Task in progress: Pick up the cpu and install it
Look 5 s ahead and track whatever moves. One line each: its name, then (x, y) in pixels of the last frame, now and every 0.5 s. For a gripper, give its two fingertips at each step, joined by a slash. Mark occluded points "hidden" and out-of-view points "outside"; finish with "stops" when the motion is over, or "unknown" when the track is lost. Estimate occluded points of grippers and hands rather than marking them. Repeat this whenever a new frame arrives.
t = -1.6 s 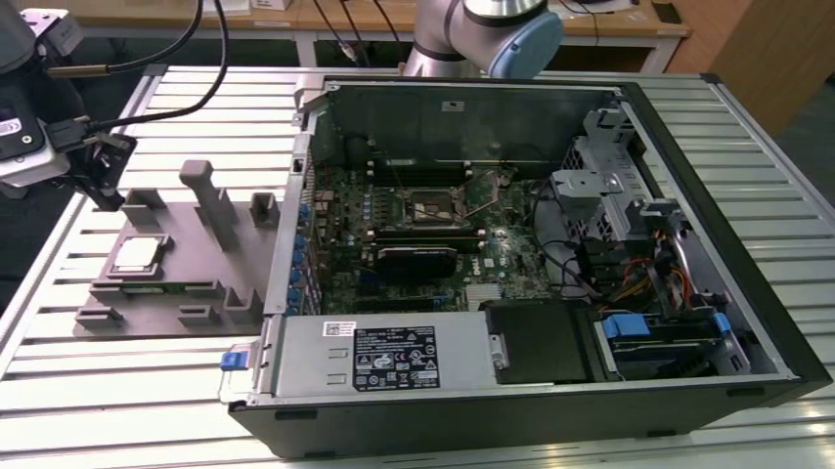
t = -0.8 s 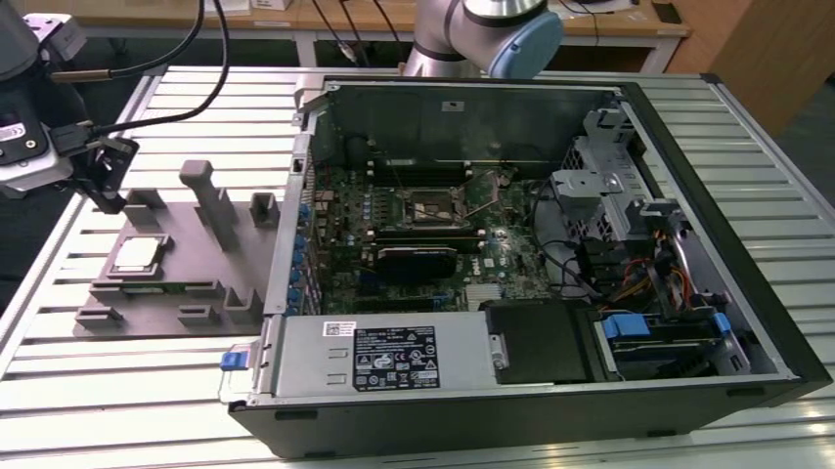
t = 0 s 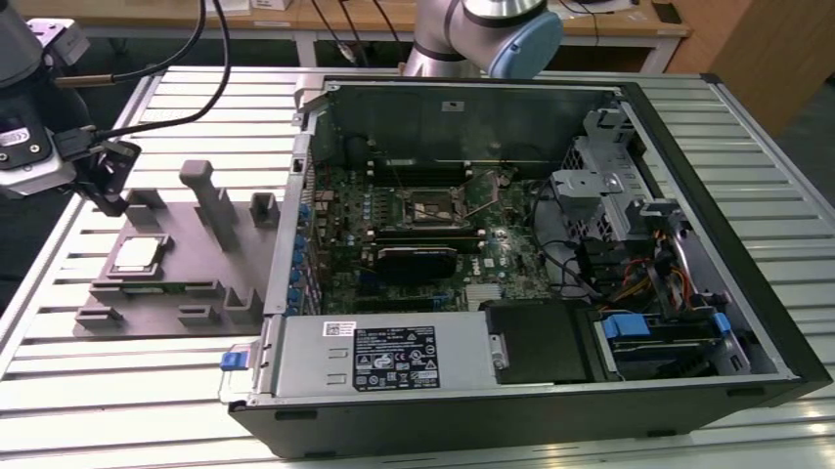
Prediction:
gripper: (120, 211)/(120, 211) (122, 213)/(121, 213) (123, 215)/(123, 215) (125, 217)/(124, 217) (125, 218)/(125, 218) (126, 220)/(126, 220) (127, 222)/(127, 222) (128, 223)/(127, 223) stops

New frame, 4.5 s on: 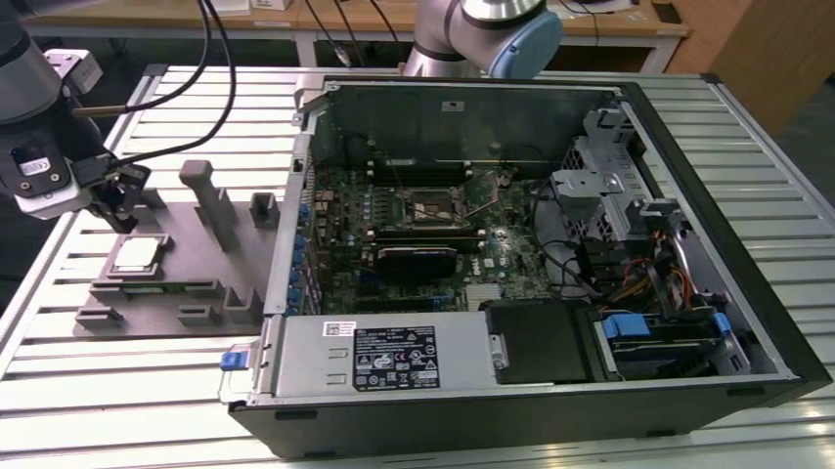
gripper: (130, 227)/(129, 227) (131, 228)/(130, 228) (132, 229)/(131, 229) (133, 231)/(132, 231) (133, 233)/(133, 233) (134, 235)/(133, 235) (133, 237)/(133, 237) (132, 239)/(132, 239) (133, 242)/(133, 242) (135, 245)/(135, 245) (137, 248)/(137, 248)

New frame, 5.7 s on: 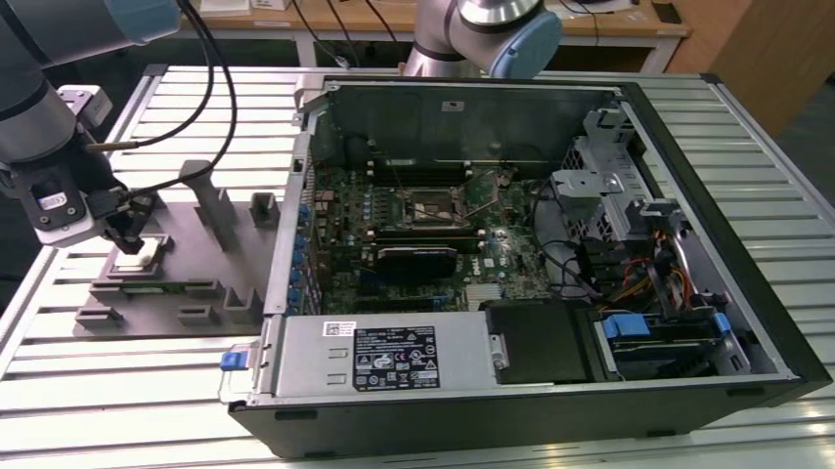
gripper: (137, 248)/(137, 248) (144, 248)/(130, 248) (151, 248)/(123, 247) (157, 247)/(115, 246) (158, 248)/(114, 247) (160, 249)/(115, 249) stops

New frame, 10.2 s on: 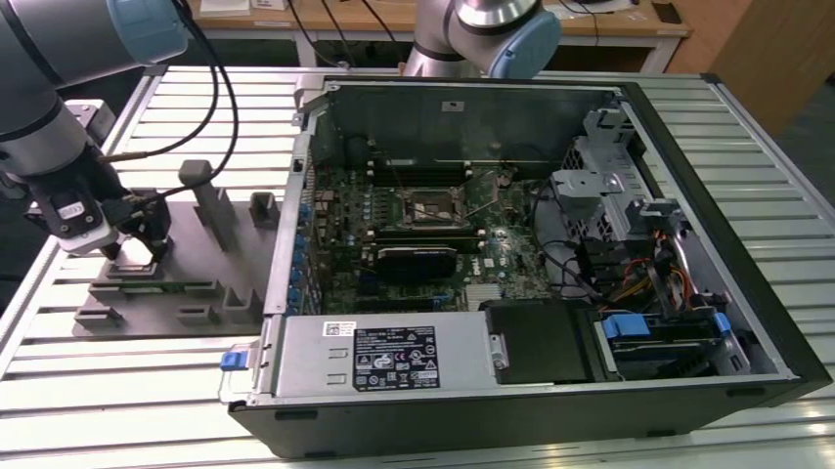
silver CPU chip: (136, 251) (136, 251) (136, 251) (136, 250) (133, 247) (130, 243) (126, 239) (121, 233) (116, 227) (110, 221) (105, 215)
gripper: (161, 252)/(120, 253) (161, 251)/(120, 253) (159, 252)/(123, 253) (159, 251)/(123, 253) (156, 248)/(121, 250) (153, 244)/(117, 245) (150, 239)/(113, 241) (146, 234)/(109, 235) (142, 228)/(103, 229) (137, 222)/(99, 223) (133, 215)/(93, 216)

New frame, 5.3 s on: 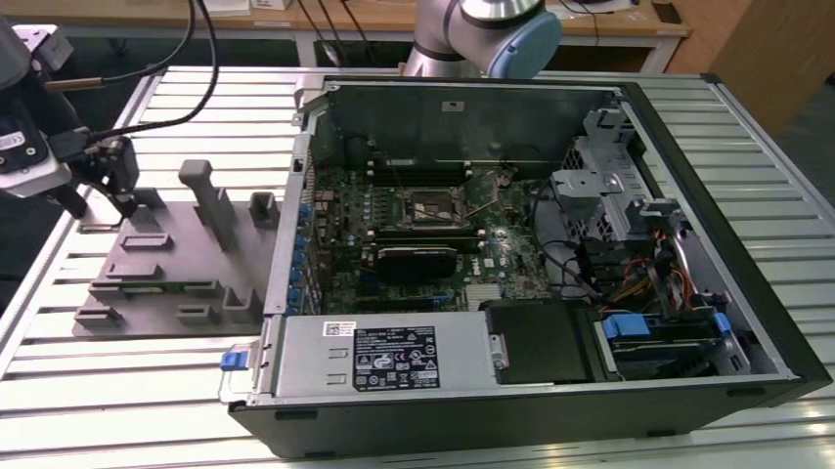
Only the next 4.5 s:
silver CPU chip: (102, 211) (97, 205) (91, 198) (86, 193) (80, 188) (75, 182) (71, 176) (66, 170) (62, 164) (56, 158)
gripper: (130, 211)/(89, 212) (124, 203)/(83, 204) (120, 197)/(78, 198) (116, 191)/(74, 193) (113, 186)/(70, 188) (109, 181)/(65, 183) (104, 175)/(60, 176) (100, 168)/(55, 170) (95, 161)/(49, 163) (90, 155)/(44, 156)

